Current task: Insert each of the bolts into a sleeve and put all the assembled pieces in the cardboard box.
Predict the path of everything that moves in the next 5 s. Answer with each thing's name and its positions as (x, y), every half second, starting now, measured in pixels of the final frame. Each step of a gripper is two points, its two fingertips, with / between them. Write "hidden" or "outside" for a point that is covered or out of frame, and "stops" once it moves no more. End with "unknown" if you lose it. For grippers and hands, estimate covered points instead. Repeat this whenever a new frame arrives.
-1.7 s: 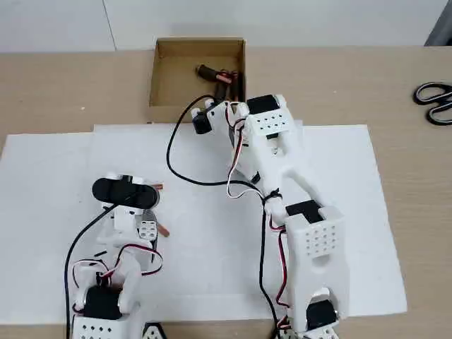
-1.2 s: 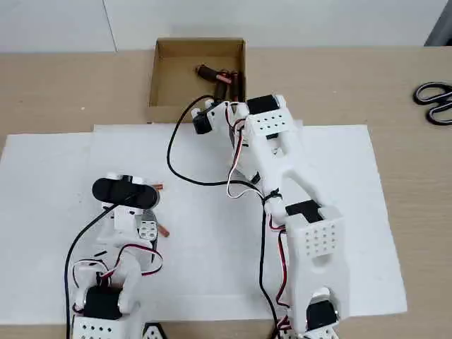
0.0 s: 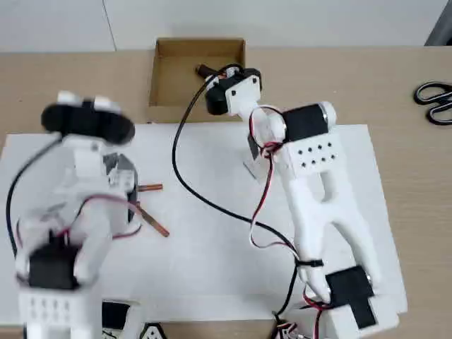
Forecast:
copper bolt: (149, 219) (149, 219) (149, 219) (149, 219) (149, 219) (149, 219) (149, 219) (150, 221) (141, 209) (125, 186) (109, 163)
left gripper: (113, 155)/(121, 155) (117, 176)/(132, 170) (122, 201)/(143, 186) (124, 215)/(145, 199) (122, 224)/(142, 213) (125, 223)/(142, 215) (130, 220)/(145, 211) (133, 221)/(148, 213) (126, 207)/(141, 201) (113, 184)/(128, 180) (101, 160)/(114, 159)
right gripper: (254, 165)/(266, 157) (259, 173)/(271, 166) (270, 175)/(282, 169) (274, 174)/(287, 169) (274, 174)/(287, 169) (274, 174)/(287, 169) (274, 174)/(287, 169) (274, 174)/(287, 169) (278, 179)/(291, 174) (286, 188)/(299, 182) (293, 198)/(307, 191)

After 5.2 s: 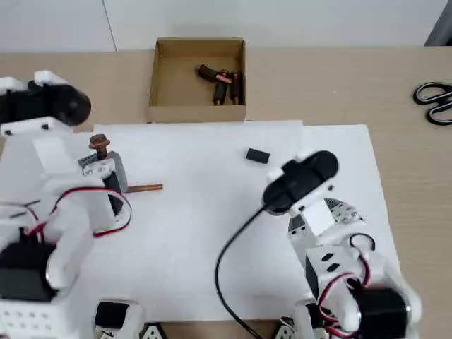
copper bolt: (103, 153) (104, 167) (123, 173) (162, 173) (183, 179) (190, 187) (196, 194) (201, 200) (203, 203) (204, 206) (206, 207)
black sleeve: hidden (297, 183) (258, 189) (217, 198) (210, 203) (209, 205) (209, 207) stops
left gripper: (95, 151)/(109, 150) (97, 165)/(112, 162) (114, 169)/(130, 165) (149, 167)/(165, 162) (171, 173)/(187, 169) (178, 181)/(195, 177) (185, 189)/(202, 186) (190, 195)/(208, 193) (193, 197)/(213, 200) (195, 199)/(219, 206) (192, 196)/(217, 204)
right gripper: (296, 201)/(310, 194) (293, 193)/(307, 187) (251, 194)/(265, 186) (209, 203)/(223, 193) (202, 207)/(216, 196) (202, 209)/(215, 197) (201, 210)/(214, 198) stops

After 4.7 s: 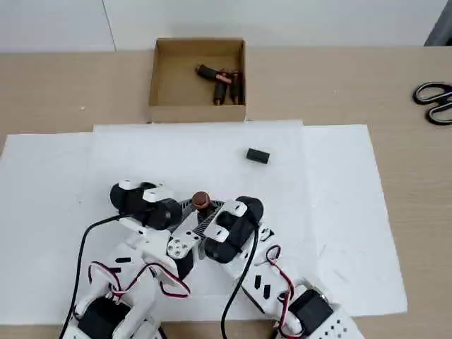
copper bolt: (205, 206) (206, 208) (210, 208) (227, 197) (250, 176) hidden hidden hidden hidden hidden (201, 81)
black sleeve: (207, 209) (207, 209) (210, 208) (227, 197) (250, 176) hidden hidden hidden hidden hidden hidden
left gripper: (196, 200)/(220, 208) (190, 193)/(215, 201) (175, 184)/(197, 191) (134, 174)/(141, 174) (128, 185)/(134, 185) (131, 189)/(137, 189) (132, 190)/(137, 190) (132, 190)/(138, 190) (128, 190)/(134, 190) (123, 190)/(129, 190) (119, 191)/(124, 191)
right gripper: (201, 213)/(213, 201) (201, 212)/(214, 201) (204, 211)/(217, 199) (219, 200)/(234, 190) (242, 165)/(258, 156) (242, 105)/(257, 97) (219, 92)/(234, 81) (195, 79)/(212, 65) (203, 89)/(222, 75) (218, 105)/(239, 90) (234, 121)/(257, 106)

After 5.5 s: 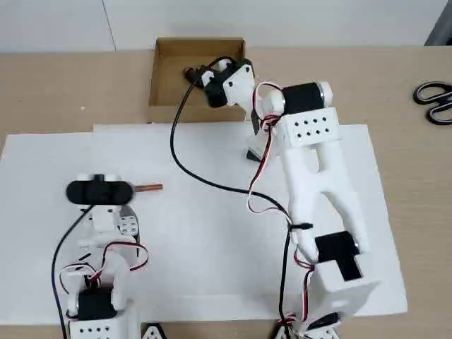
left gripper: (123, 193)/(129, 193) (125, 195)/(131, 195) (125, 195)/(131, 195) (125, 195)/(131, 195) (125, 195)/(131, 195) (125, 195)/(131, 195) (119, 190)/(125, 190) (104, 179)/(110, 179) (101, 165)/(116, 156) (104, 170)/(121, 156) (111, 192)/(124, 181)
right gripper: (249, 153)/(267, 141) (250, 161)/(266, 148) (252, 163)/(264, 150) (252, 163)/(263, 151) (252, 161)/(263, 150) (253, 153)/(264, 143) (258, 150)/(270, 141) (270, 154)/(283, 147) (296, 168)/(310, 163) (318, 177)/(332, 175) (329, 179)/(343, 179)

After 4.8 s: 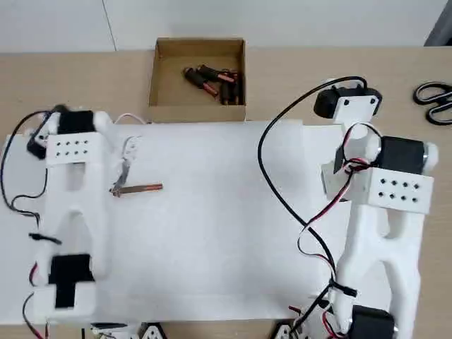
copper bolt: (138, 189) (138, 189) (138, 190) (138, 192) (132, 181) (131, 145) (129, 105) (116, 91) (101, 120) (84, 176) (114, 170)
black sleeve: hidden hidden hidden hidden hidden hidden (357, 174) hidden hidden (284, 180) (222, 195)
left gripper: (110, 191)/(123, 182) (112, 192)/(126, 179) (116, 195)/(129, 182) (120, 197)/(132, 186) (116, 183)/(127, 173) (117, 143)/(127, 134) (118, 101)/(131, 95) (107, 88)/(123, 86) (90, 116)/(112, 112) (70, 173)/(93, 164) (98, 167)/(116, 158)
right gripper: (329, 179)/(343, 179) (329, 179)/(343, 179) (329, 179)/(343, 179) (329, 179)/(343, 179) (332, 179)/(347, 179) (341, 180)/(357, 178) (345, 182)/(362, 179) (336, 187)/(352, 184) (319, 188)/(334, 183) (278, 186)/(293, 179) (213, 199)/(228, 188)

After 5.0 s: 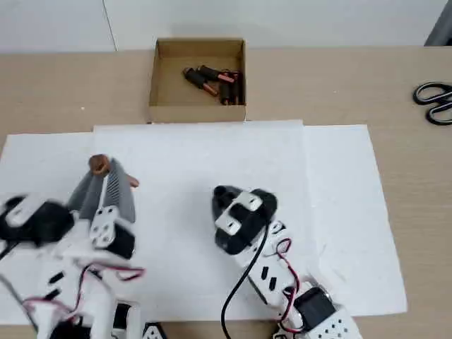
copper bolt: (112, 171) (153, 155) (180, 162) (187, 166) (191, 170) (200, 178) (209, 187) (214, 189) (217, 192) (222, 193) (225, 192)
black sleeve: (222, 195) (215, 201) (215, 201) (217, 199) (221, 195) (220, 195) (220, 194) (219, 193) (219, 194) (222, 193) (226, 192)
left gripper: (95, 168)/(113, 159) (138, 152)/(155, 143) (164, 157)/(183, 151) (172, 160)/(191, 155) (176, 164)/(195, 159) (186, 172)/(205, 168) (196, 181)/(216, 178) (200, 183)/(228, 190) (197, 176)/(228, 188) (167, 161)/(186, 166) (141, 150)/(148, 150)
right gripper: (214, 199)/(229, 188) (204, 203)/(218, 189) (204, 203)/(218, 189) (207, 201)/(221, 188) (210, 197)/(224, 184) (209, 196)/(222, 182) (208, 194)/(221, 180) (207, 194)/(220, 179) (207, 194)/(221, 180) (211, 194)/(225, 179) (214, 192)/(228, 177)

